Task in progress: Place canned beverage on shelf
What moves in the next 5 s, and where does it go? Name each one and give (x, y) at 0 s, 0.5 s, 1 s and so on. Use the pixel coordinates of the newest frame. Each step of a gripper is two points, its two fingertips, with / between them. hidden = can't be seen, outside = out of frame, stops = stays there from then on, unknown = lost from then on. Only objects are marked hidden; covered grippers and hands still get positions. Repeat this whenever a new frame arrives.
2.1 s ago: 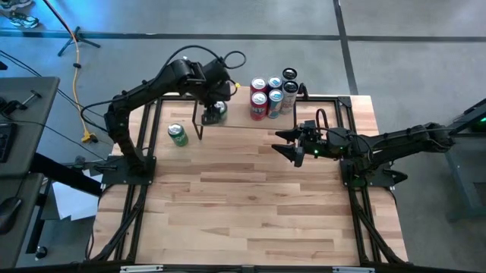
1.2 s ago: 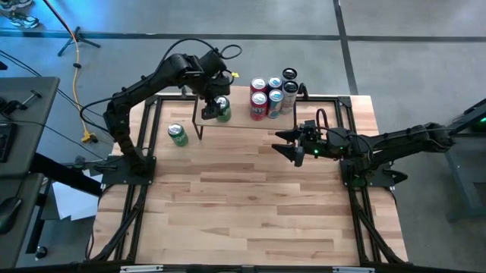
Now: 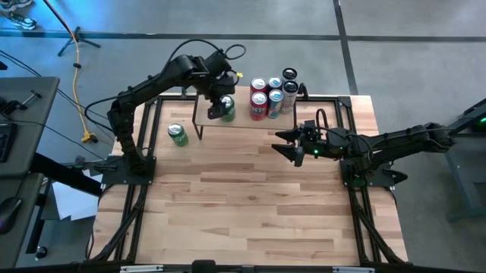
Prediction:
robot's left gripper: (225, 98)/(226, 108) (226, 98)/(226, 109) (224, 92)/(224, 110) (226, 82)/(226, 102) (223, 80)/(228, 98) (225, 96)/(226, 116) (210, 118)/(213, 133) (210, 117)/(214, 132) (213, 127)/(213, 142) (213, 131)/(212, 139) (215, 136)/(215, 136)
robot's right gripper: (272, 145)/(275, 134) (272, 145)/(275, 134) (272, 145)/(275, 134) (272, 145)/(275, 134) (272, 143)/(276, 133) (272, 144)/(276, 134) (272, 143)/(277, 132) (272, 142)/(277, 132) (272, 148)/(275, 135) (273, 146)/(273, 140) (273, 144)/(273, 144)

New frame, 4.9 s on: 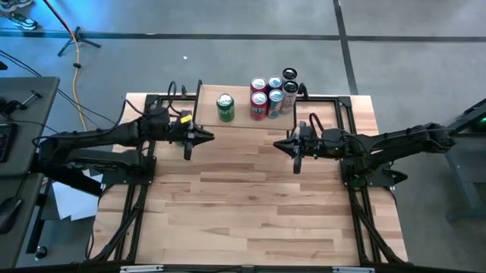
green soda can: (226, 108) (226, 108) (227, 105) (229, 103) (229, 103) (229, 102) (229, 102) (229, 95) (229, 93) (229, 93) (233, 93)
robot's left gripper: (214, 137)/(214, 137) (218, 127)/(218, 127) (224, 117)/(224, 117) (231, 112)/(231, 112) (230, 112)/(230, 112) (229, 112)/(229, 112) (231, 111)/(231, 111) (225, 101)/(225, 101) (219, 100)/(219, 100) (219, 94)/(219, 94) (224, 93)/(224, 93)

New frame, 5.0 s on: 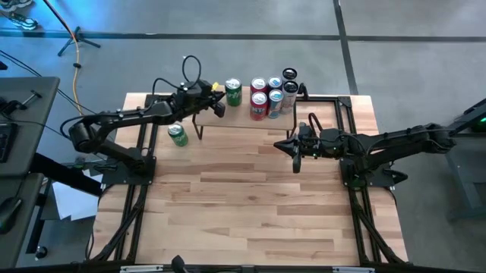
robot's left gripper: (224, 93)/(224, 93) (227, 92)/(227, 92) (230, 92)/(230, 92) (231, 93)/(231, 93) (232, 92)/(232, 92) (224, 84)/(224, 84) (193, 91)/(193, 91) (197, 123)/(197, 123) (200, 125)/(200, 125) stops

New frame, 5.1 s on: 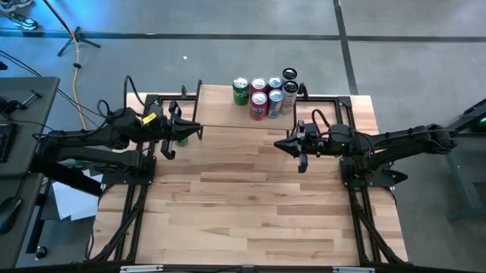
robot's left gripper: (200, 126)/(200, 126) (201, 126)/(201, 126) (201, 125)/(201, 128) (201, 116)/(201, 132) (200, 113)/(202, 131) (170, 101)/(183, 111) (161, 124)/(176, 132) (167, 123)/(180, 133) (170, 122)/(182, 132) (172, 127)/(183, 136) (170, 127)/(181, 136)

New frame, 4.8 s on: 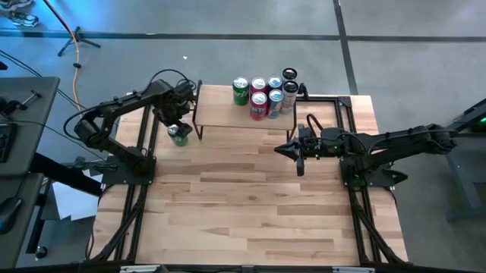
green soda can: (178, 135) (176, 136) (175, 136) (178, 115) (192, 109) (209, 111) (213, 113) stops
robot's left gripper: (170, 127)/(181, 137) (171, 128)/(180, 135) (168, 130)/(175, 136) (167, 109)/(175, 115) (175, 97)/(183, 105) (197, 107)/(204, 116) (204, 103)/(210, 112) stops

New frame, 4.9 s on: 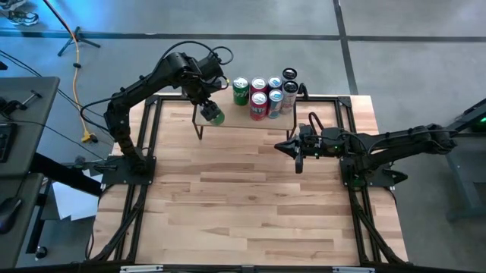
robot's left gripper: (205, 104)/(212, 113) (205, 104)/(211, 113) (204, 106)/(210, 116) (204, 105)/(211, 116) (204, 102)/(212, 114) (203, 103)/(212, 114) (204, 92)/(213, 103) (200, 91)/(211, 104) (193, 116)/(206, 123) (201, 124)/(214, 129) (208, 125)/(220, 131)

